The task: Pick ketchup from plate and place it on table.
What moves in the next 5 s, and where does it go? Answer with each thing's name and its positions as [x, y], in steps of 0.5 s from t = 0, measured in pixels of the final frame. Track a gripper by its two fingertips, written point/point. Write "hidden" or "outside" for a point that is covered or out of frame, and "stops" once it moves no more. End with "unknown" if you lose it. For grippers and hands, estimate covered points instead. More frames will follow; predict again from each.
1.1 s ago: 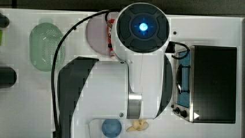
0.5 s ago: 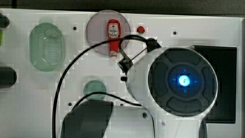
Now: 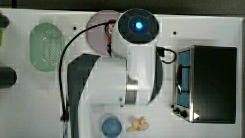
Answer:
red ketchup bottle: [114, 38] hidden hidden [114, 38] hidden hidden hidden [115, 40] hidden [138, 51] hidden
gripper: [132, 72]/[116, 55] [125, 62]/[109, 51] [125, 51]/[108, 46] [124, 47]/[109, 44] [123, 39]/[108, 37] [121, 38]/[108, 38] [121, 34]/[110, 33] [121, 39]/[110, 38] [131, 36]/[116, 33] [145, 52]/[130, 48] [141, 77]/[129, 73]

